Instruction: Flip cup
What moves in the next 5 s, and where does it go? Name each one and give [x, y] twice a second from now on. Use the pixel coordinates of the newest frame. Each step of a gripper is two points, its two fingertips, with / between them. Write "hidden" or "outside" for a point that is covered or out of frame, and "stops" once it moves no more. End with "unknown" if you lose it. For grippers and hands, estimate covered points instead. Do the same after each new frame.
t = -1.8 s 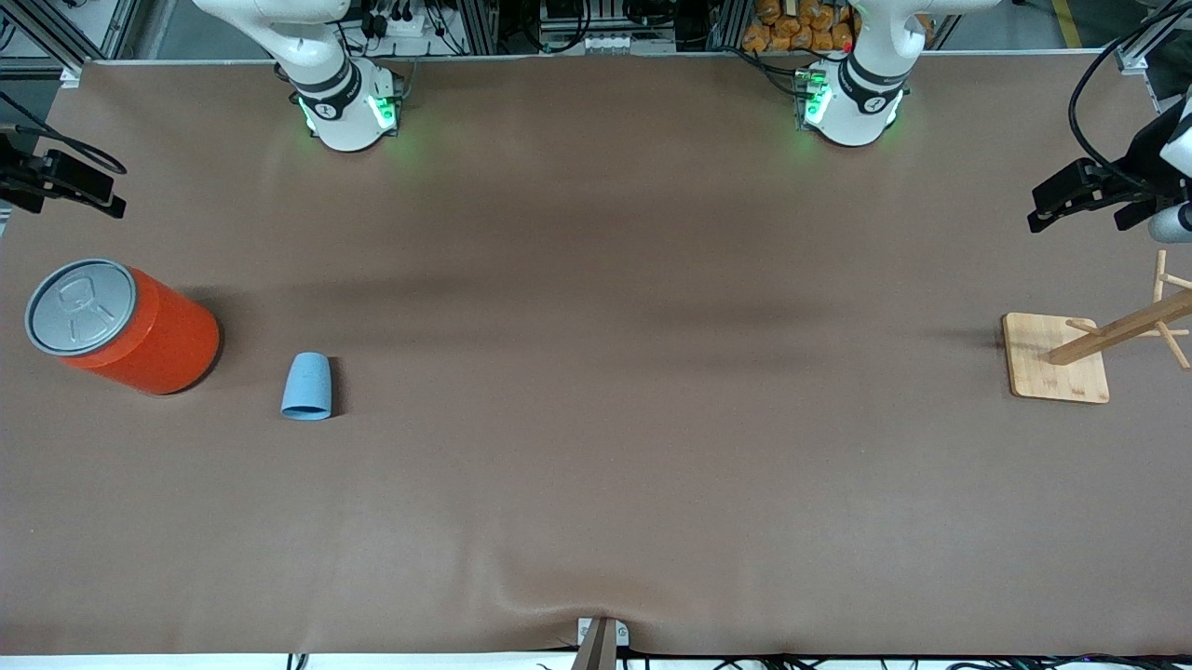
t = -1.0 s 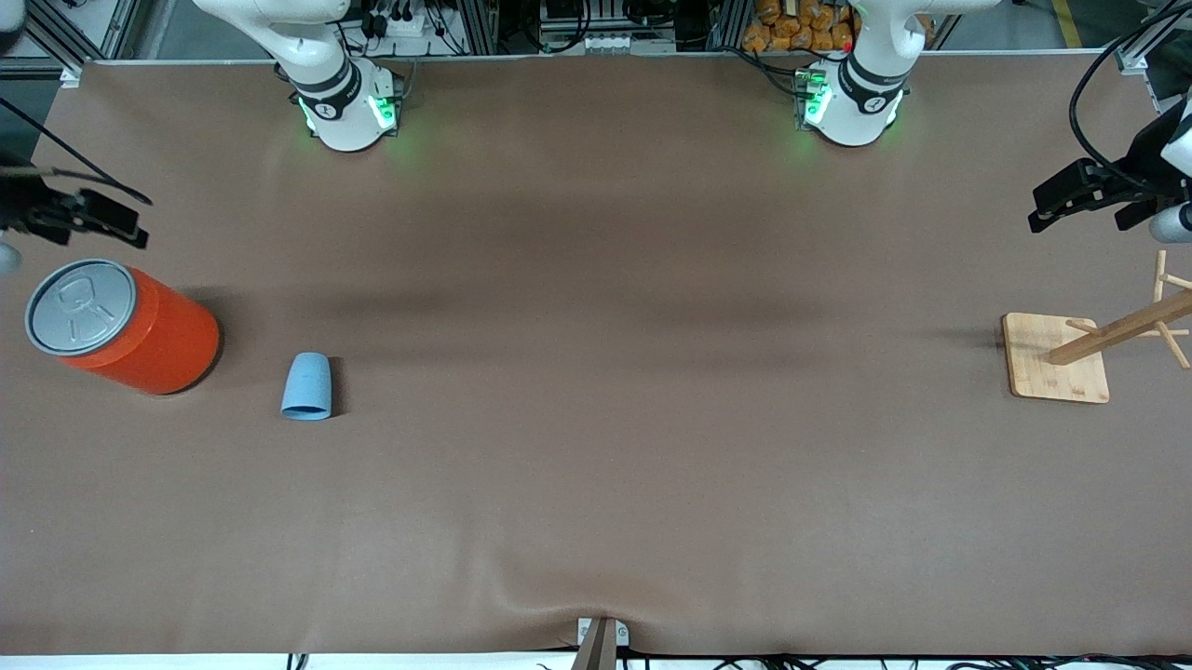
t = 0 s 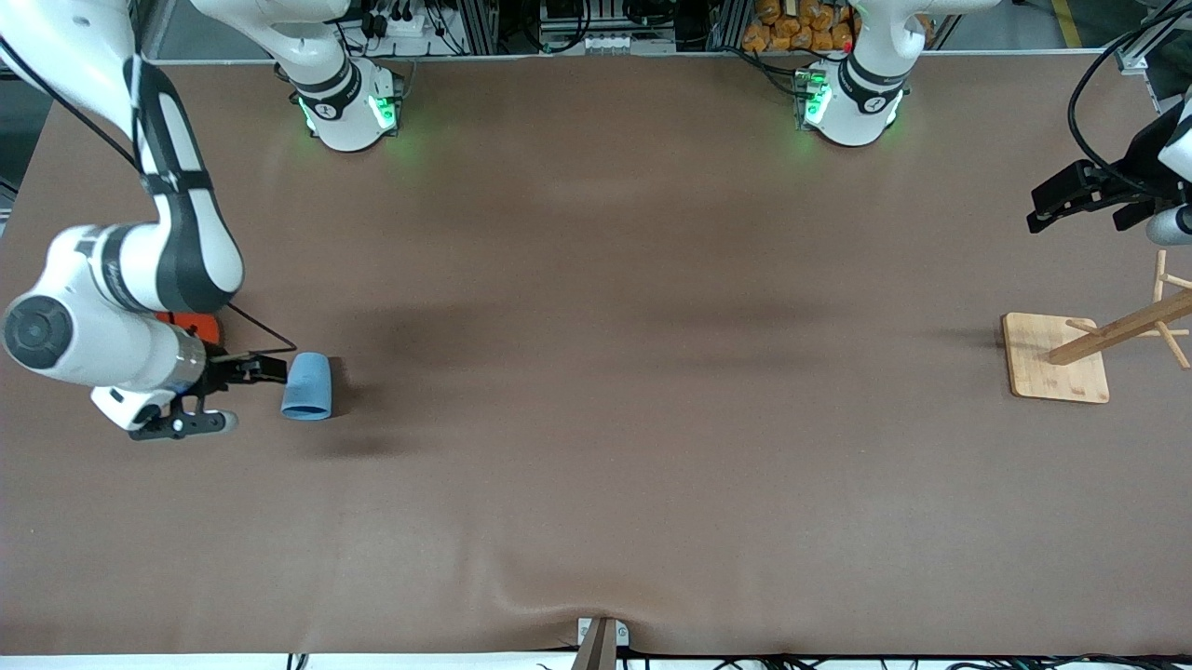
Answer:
light blue cup: [307, 385] [307, 385] [308, 388] [309, 394] [311, 402] [375, 393] [494, 375] [568, 366] [587, 364] [596, 363] [600, 365]
robot's right gripper: [227, 385]/[282, 378] [270, 392]/[320, 384] [290, 386]/[336, 376] [299, 392]/[335, 380] [277, 414]/[313, 388] [354, 411]/[381, 369] [474, 398]/[489, 354] [560, 388]/[565, 349] [577, 384]/[581, 348] stops

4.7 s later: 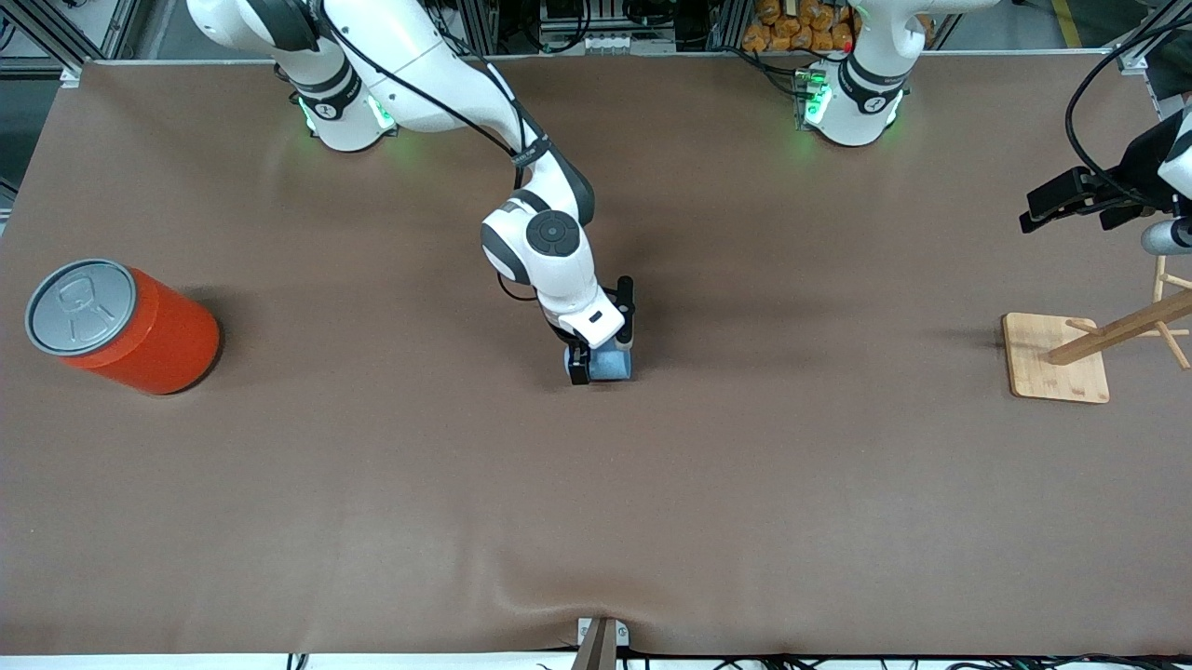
robot's left gripper: [1025, 227]/[1099, 223] [1025, 227]/[1099, 223] [974, 238]/[1035, 234] [854, 283]/[902, 282] [731, 325]/[774, 325] [677, 342]/[703, 347] [646, 344]/[668, 350] [623, 348]/[643, 354] [609, 360]/[629, 364] [604, 369]/[615, 371] [606, 373]/[608, 373]
robot's right gripper: [584, 380]/[586, 337] [584, 387]/[588, 343] [552, 385]/[562, 337] [457, 383]/[483, 330] [278, 362]/[331, 310] [135, 320]/[210, 283] [67, 260]/[146, 241] [65, 231]/[144, 227] [59, 220]/[135, 226] [77, 219]/[152, 223] [64, 216]/[140, 220]

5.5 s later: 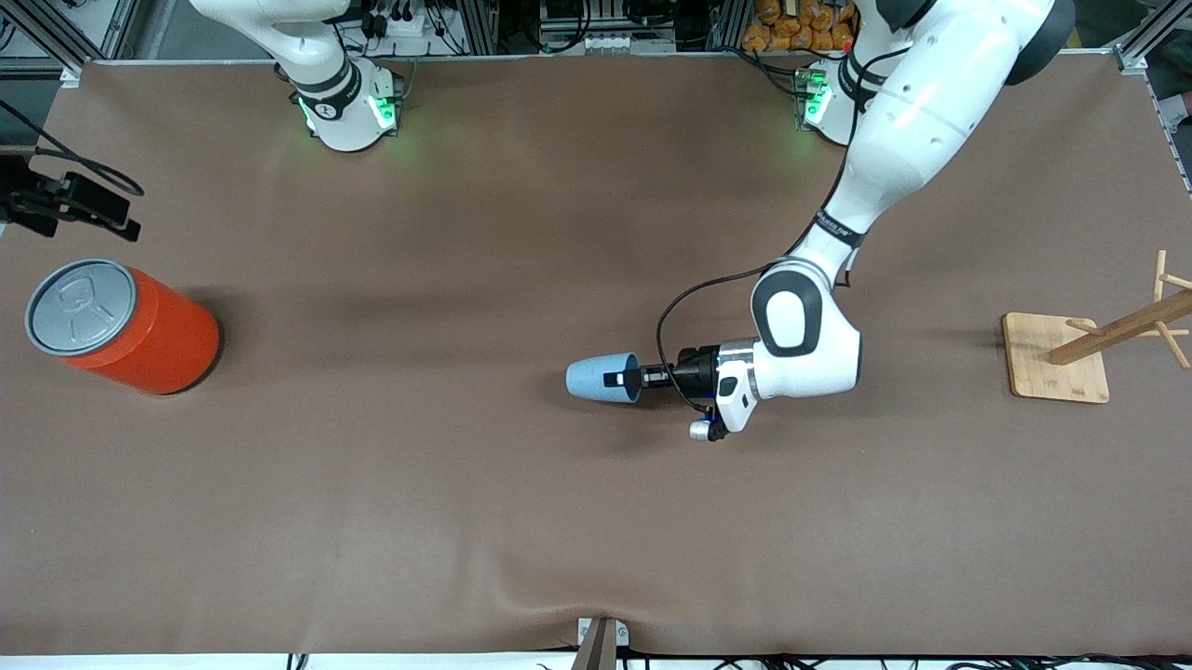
light blue cup: [603, 378] [671, 380] [814, 385] [866, 380] [866, 375] stops
robot's left gripper: [604, 381]/[605, 381] [665, 387]/[667, 387] [799, 383]/[802, 383] [855, 375]/[858, 375] [850, 376]/[854, 376] [834, 377]/[864, 374] [829, 380]/[883, 375] [859, 383]/[920, 375] [871, 385]/[935, 377] [896, 384]/[962, 374] [958, 357]/[1028, 347]
robot's right gripper: [58, 229]/[134, 233] [43, 236]/[119, 242] [44, 244]/[120, 250] stops

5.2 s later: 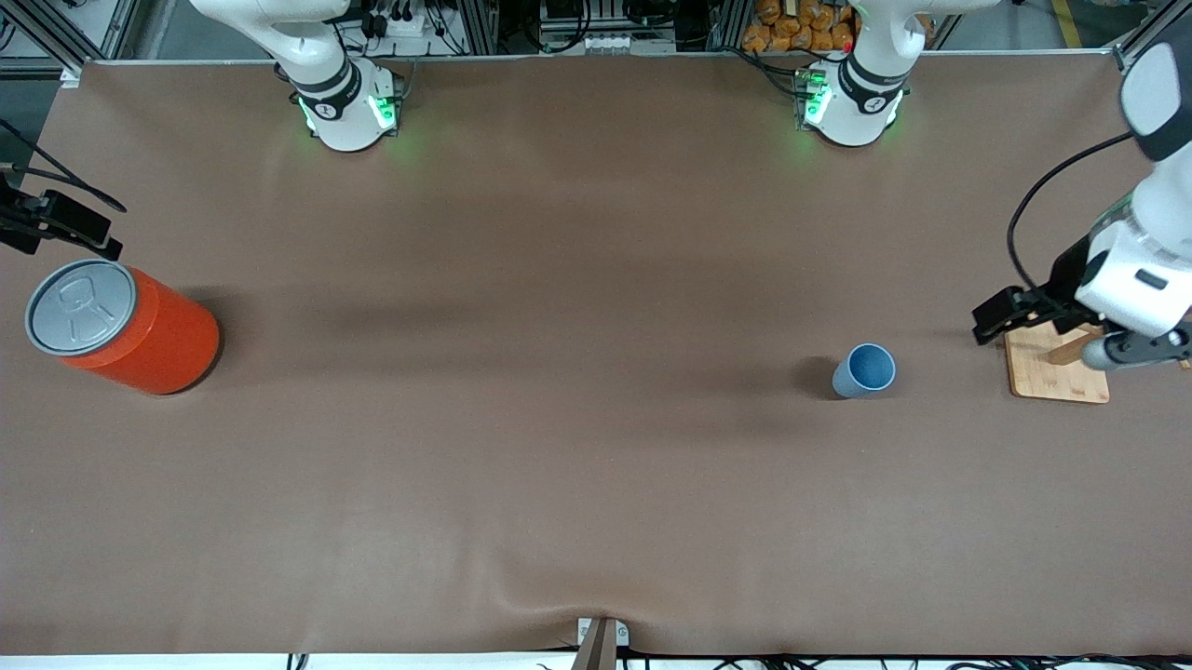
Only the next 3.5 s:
robot's left gripper: [980, 340]/[1052, 329] [1037, 271]/[1115, 259] [1063, 242]/[1142, 228] [1057, 234]/[1137, 224] [1053, 232]/[1132, 222] [1050, 232]/[1129, 223] [1048, 232]/[1127, 222] [1036, 231]/[1115, 223]

